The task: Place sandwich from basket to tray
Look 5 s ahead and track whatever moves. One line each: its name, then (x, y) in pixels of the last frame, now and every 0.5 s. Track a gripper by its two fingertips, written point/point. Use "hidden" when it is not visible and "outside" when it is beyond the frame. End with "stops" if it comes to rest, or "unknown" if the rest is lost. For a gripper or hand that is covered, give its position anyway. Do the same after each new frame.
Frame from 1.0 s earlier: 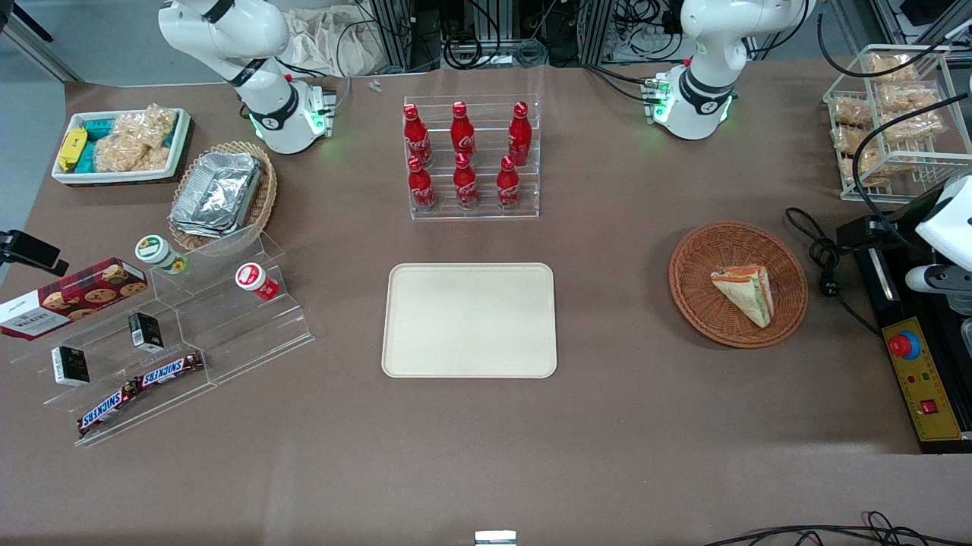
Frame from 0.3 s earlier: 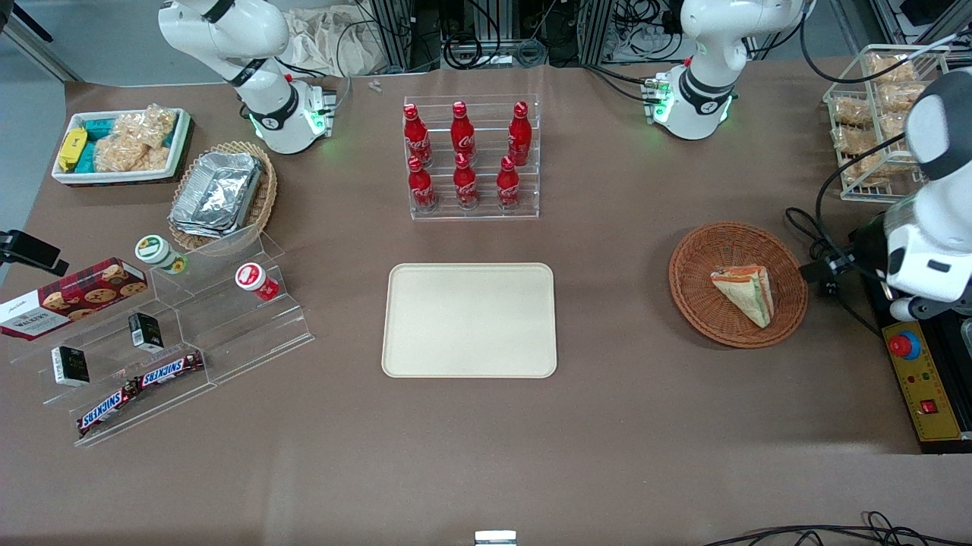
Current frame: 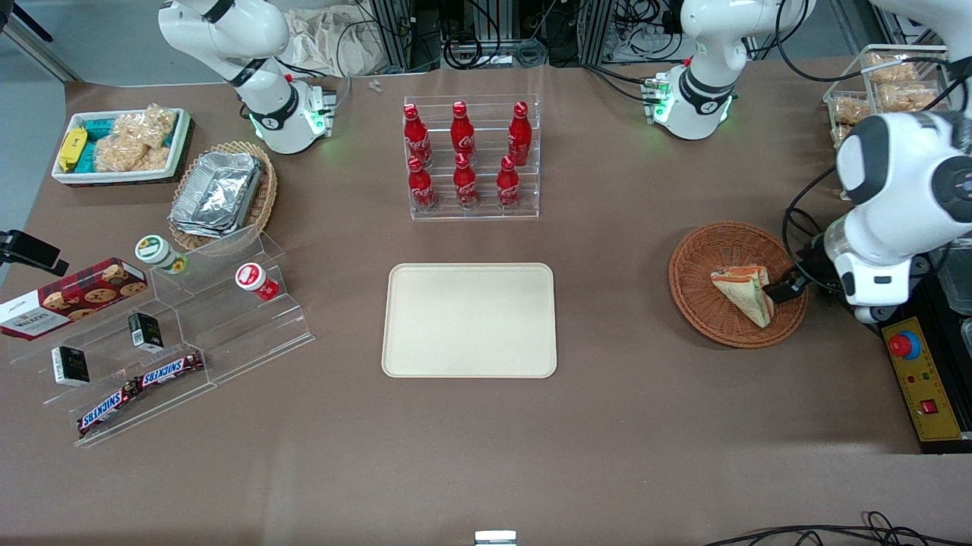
wrapped triangular sandwich: (746, 291) (746, 291) (746, 291) (745, 292) (756, 290) (795, 284) (817, 290) hidden hidden hidden (530, 329)
gripper: (776, 299)/(805, 265) (752, 304)/(770, 268) (756, 299)/(775, 264) (750, 306)/(765, 271) (750, 299)/(757, 284) (810, 287)/(816, 279) (764, 298)/(776, 295) (575, 322)/(585, 320) (533, 321)/(541, 320) (520, 329)/(539, 323) (574, 342)/(619, 322)

